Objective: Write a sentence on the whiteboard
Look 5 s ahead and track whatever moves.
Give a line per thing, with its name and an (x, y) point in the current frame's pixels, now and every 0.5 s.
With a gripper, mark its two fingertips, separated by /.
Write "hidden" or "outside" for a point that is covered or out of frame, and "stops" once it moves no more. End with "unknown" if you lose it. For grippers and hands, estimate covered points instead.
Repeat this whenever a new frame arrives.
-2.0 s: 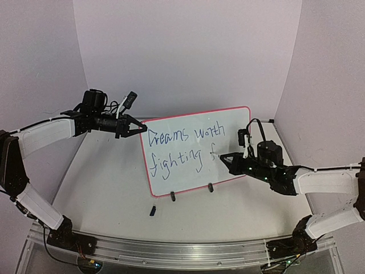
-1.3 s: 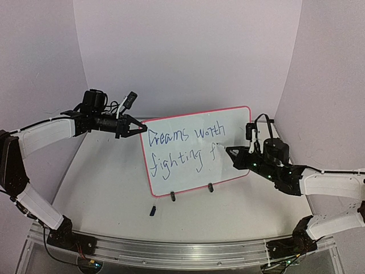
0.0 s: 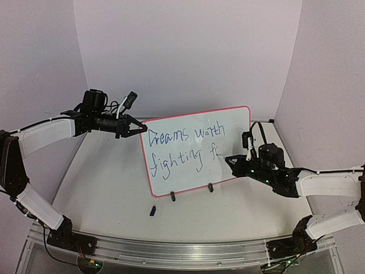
white marker pen: (231, 160) (232, 155) (234, 149) (233, 152) (235, 158) (236, 158) (236, 155) (236, 153) (237, 155) (240, 160) (241, 161)
right gripper: (225, 158)/(225, 160) (226, 152)/(226, 155) (229, 146)/(228, 149) (228, 149)/(227, 152) (229, 155)/(229, 158) (230, 154)/(230, 157) (230, 152)/(230, 155) (230, 150)/(230, 153) (232, 152)/(232, 155) (235, 156)/(235, 159) (236, 157)/(235, 160)

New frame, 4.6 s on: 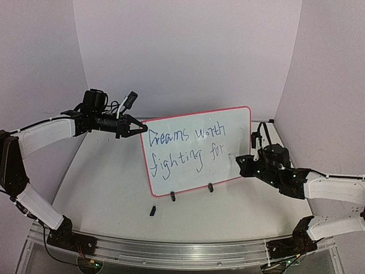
white marker pen: (241, 161) (240, 161) (245, 156) (250, 154) (256, 152) stops
left gripper: (147, 127)/(147, 130) (147, 127)/(147, 130) (147, 129)/(147, 131) (149, 140)/(149, 143) (147, 138)/(147, 140) (143, 138)/(143, 141) (138, 155)/(138, 157) (143, 185)/(142, 188) (153, 205)/(154, 208) (156, 207)/(158, 211) (155, 210)/(155, 214)
right gripper: (236, 157)/(236, 160) (235, 157)/(235, 160) (241, 152)/(240, 155) (246, 151)/(245, 154) (252, 149)/(251, 152) stops

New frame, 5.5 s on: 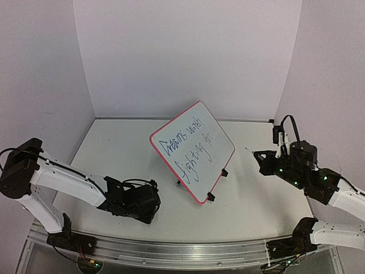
white marker pen: (258, 155) (250, 148) (213, 167) (206, 176) (205, 179) (204, 181) (204, 183) (202, 185) (200, 188) stops
dark blue marker cap: hidden (141, 183) (163, 188) (174, 196) (176, 196) (177, 196) (178, 196) (178, 198) (179, 199) (183, 198) (185, 198)
left gripper: (153, 210)/(153, 213) (140, 185)/(141, 189) (160, 190)/(161, 194) (170, 198)/(170, 202) (172, 198)/(172, 203) (173, 198)/(173, 203) (174, 198)/(173, 203) (174, 199)/(174, 204) (175, 201)/(175, 205) (180, 198)/(179, 203) (184, 197)/(183, 203)
right gripper: (254, 152)/(253, 155) (245, 145)/(245, 148) (209, 165)/(210, 169) (203, 174)/(205, 178) (203, 176)/(204, 181) (202, 178)/(204, 183) (201, 180)/(203, 185) (200, 182)/(202, 187) (197, 185)/(200, 189) (195, 187)/(197, 191) (196, 188)/(198, 192)

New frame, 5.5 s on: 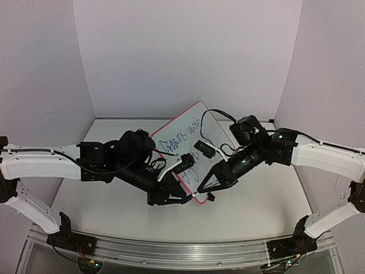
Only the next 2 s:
white marker pen: (201, 191) (213, 205) (220, 222) stops
dark blue marker cap: (188, 198) (200, 212) (204, 220) stops
left gripper: (188, 196)/(187, 202) (157, 140)/(158, 145) (131, 133)/(133, 137) (115, 142)/(118, 147) (94, 134)/(98, 148)
right gripper: (197, 189)/(200, 194) (208, 204)/(210, 208) (215, 207)/(216, 211) (232, 187)/(239, 193) (269, 148)/(273, 158)

